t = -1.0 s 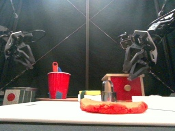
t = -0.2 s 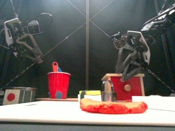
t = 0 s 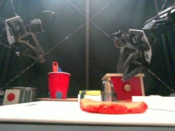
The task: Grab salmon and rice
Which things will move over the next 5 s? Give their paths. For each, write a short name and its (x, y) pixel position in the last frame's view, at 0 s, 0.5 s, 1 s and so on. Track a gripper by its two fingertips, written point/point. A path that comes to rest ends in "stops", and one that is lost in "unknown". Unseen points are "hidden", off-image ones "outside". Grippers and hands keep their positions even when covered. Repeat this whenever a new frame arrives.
flat orange-red salmon piece: (140, 102) (140, 102) (140, 102) (140, 102) (140, 102) (140, 102) (140, 102) (140, 102) (140, 102) (139, 102) (136, 100)
left gripper: (44, 55)/(44, 62) (46, 57)/(46, 64) (49, 57)/(49, 64) (52, 58)/(52, 65) (53, 58)/(52, 65) (53, 59)/(52, 66) (53, 59)/(52, 66) (53, 59)/(52, 66) (53, 59)/(52, 66) (53, 59)/(52, 66) (54, 58)/(54, 65)
right gripper: (119, 73)/(123, 81) (123, 72)/(127, 80) (136, 70)/(140, 79) (152, 73)/(156, 84) (155, 85)/(160, 94) (149, 83)/(155, 91) (139, 73)/(142, 81) (136, 81)/(136, 83) (139, 87)/(134, 89) (144, 99)/(137, 98) (142, 100)/(136, 99)

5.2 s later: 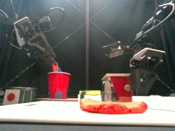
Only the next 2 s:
flat orange-red salmon piece: (135, 99) (109, 78) (91, 62) (87, 58) (87, 60)
left gripper: (55, 57)/(56, 64) (65, 50)/(64, 60) (77, 49)/(72, 61) (81, 52)/(75, 63) (81, 54)/(77, 60)
right gripper: (140, 100)/(136, 98) (112, 79)/(111, 77) (94, 63)/(93, 61) (90, 60)/(89, 58) (89, 62)/(89, 60)

